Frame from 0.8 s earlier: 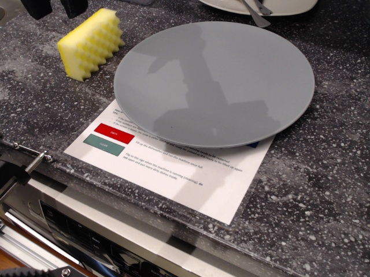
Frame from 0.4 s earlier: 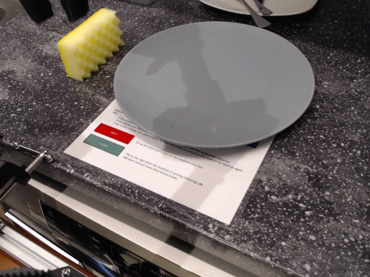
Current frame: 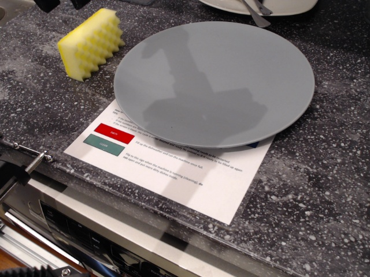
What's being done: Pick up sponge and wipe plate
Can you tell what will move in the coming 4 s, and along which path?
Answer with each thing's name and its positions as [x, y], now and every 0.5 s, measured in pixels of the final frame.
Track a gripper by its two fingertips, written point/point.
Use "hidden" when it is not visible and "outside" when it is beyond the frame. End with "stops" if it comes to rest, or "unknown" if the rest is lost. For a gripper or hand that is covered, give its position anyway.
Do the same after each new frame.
yellow sponge: [91, 44] [91, 44] [91, 44] [88, 45] [94, 36] [134, 35] [146, 50] [153, 61] [172, 72]
black robot gripper: [51, 10]/[82, 7] [60, 13]/[91, 14] [69, 21]/[100, 26] [74, 29]/[101, 38] [83, 20]/[100, 27] [124, 17]/[140, 23] [137, 33]/[151, 38] [145, 44]/[159, 50] [166, 54]/[180, 59]

